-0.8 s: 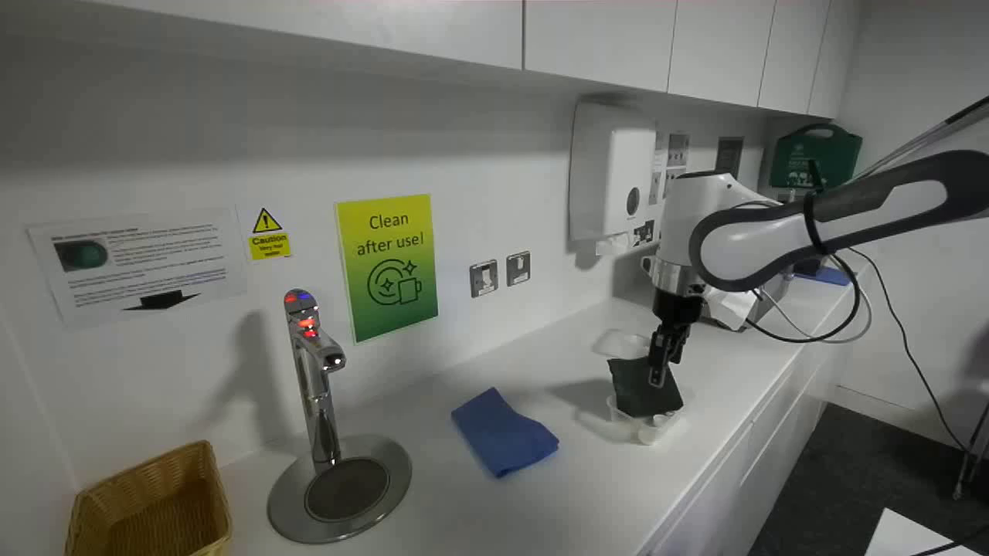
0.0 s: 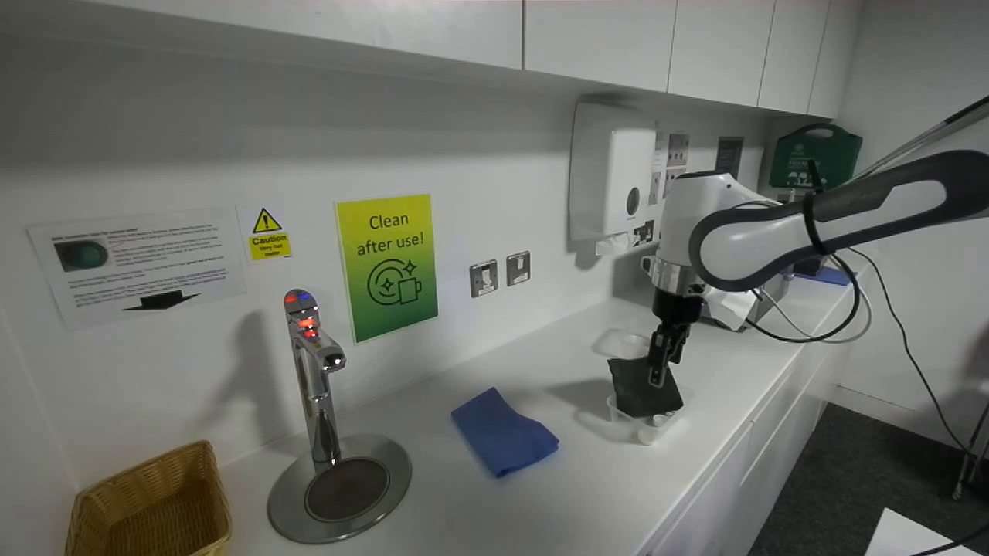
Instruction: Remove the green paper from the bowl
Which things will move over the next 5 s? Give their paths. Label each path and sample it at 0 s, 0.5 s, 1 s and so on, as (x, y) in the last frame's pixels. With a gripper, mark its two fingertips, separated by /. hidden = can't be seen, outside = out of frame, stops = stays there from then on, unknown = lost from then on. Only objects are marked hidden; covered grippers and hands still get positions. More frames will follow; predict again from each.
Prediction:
gripper: (672, 361)/(656, 384) (672, 361)/(660, 381) (683, 321)/(684, 343) (650, 334)/(665, 354) (647, 336)/(663, 356) (652, 338)/(664, 355) (665, 333)/(679, 340) (662, 325)/(676, 332) (635, 329)/(653, 336) (617, 348)/(638, 353) (617, 357)/(639, 361)

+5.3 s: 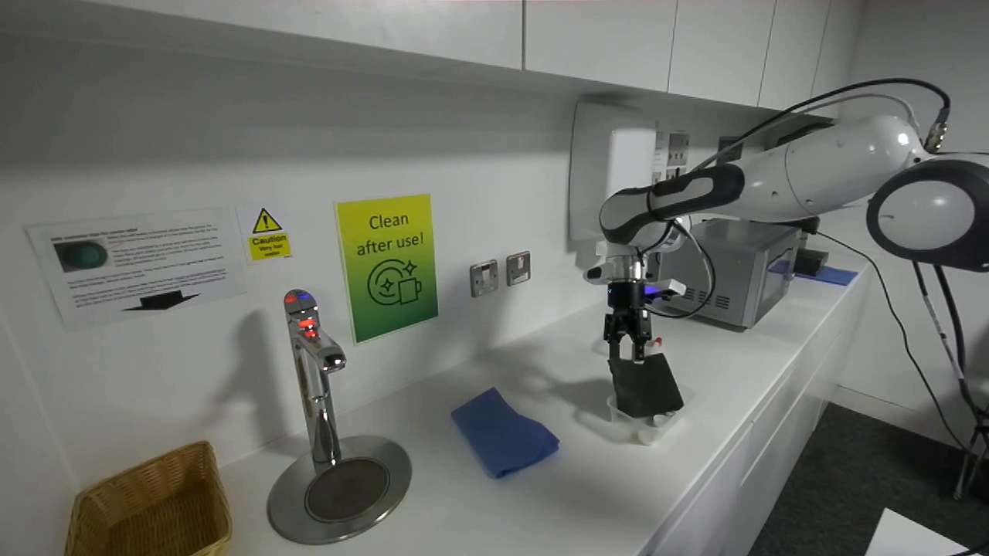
dark green paper: (644, 386) (644, 386) (647, 386) (650, 385) (647, 380) (624, 359) (610, 340) (602, 330) (593, 322) (581, 351) (572, 363)
gripper: (615, 362)/(638, 365) (616, 367)/(639, 368) (623, 372)/(637, 373) (630, 372)/(630, 372) (619, 363)/(620, 363) (600, 334)/(600, 334) (585, 316)/(585, 316) (580, 309)/(580, 310) (570, 305)/(570, 306) (566, 309)/(563, 320) (559, 312)/(551, 326)

